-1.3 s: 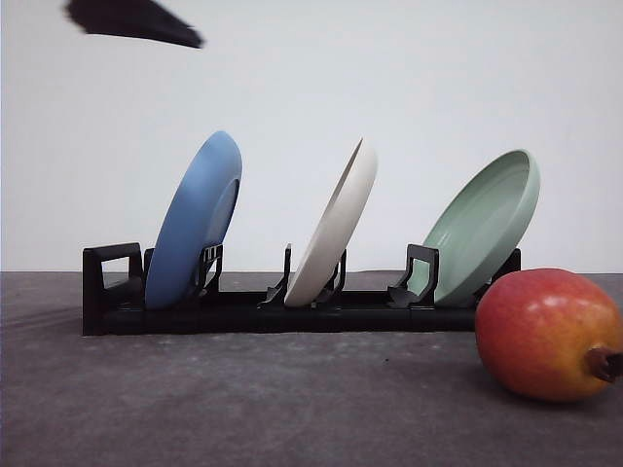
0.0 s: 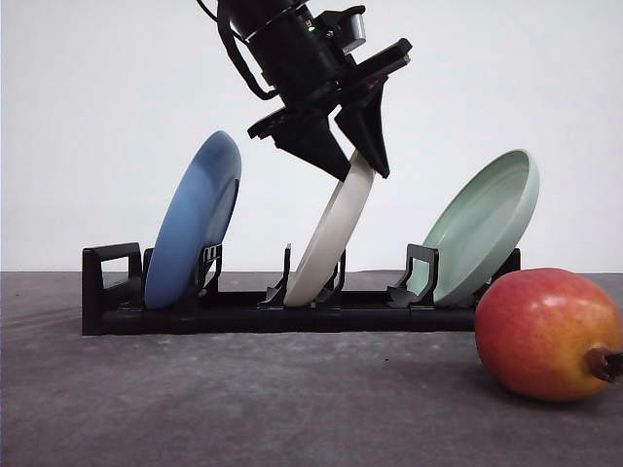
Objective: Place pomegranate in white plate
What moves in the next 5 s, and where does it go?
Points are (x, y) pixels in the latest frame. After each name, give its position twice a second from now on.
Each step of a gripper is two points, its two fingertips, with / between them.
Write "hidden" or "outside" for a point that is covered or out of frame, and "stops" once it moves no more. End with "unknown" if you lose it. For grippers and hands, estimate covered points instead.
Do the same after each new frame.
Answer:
white plate: (332, 224) (343, 164) (345, 86) (235, 48) (173, 246) (170, 350) (175, 391) stops
red pomegranate: (550, 335) (550, 335) (550, 335) (550, 335) (550, 335) (550, 335) (550, 335) (550, 335) (544, 326) (533, 311) (478, 300)
robot's left gripper: (377, 185)/(389, 181) (384, 182)/(384, 182) outside outside (248, 217)/(248, 217) (266, 427)/(266, 427) (250, 410)/outside (215, 109)/(295, 79) outside outside outside
robot's right gripper: outside outside outside outside outside outside outside outside/(616, 40) (497, 222)/(580, 264) (488, 354)/(565, 369) (427, 287)/(480, 301)

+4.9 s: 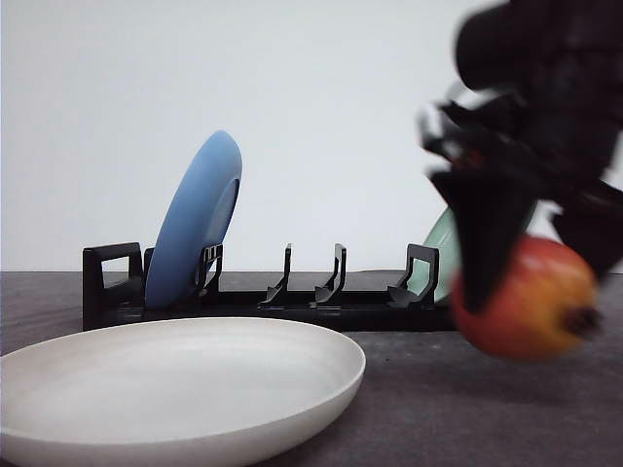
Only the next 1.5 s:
red pomegranate: (525, 299) (293, 304) (198, 320) (194, 339)
robot's right gripper: (474, 325)/(530, 337) (203, 262)/(267, 279) (119, 349)/(198, 355) (104, 353)/(221, 361)

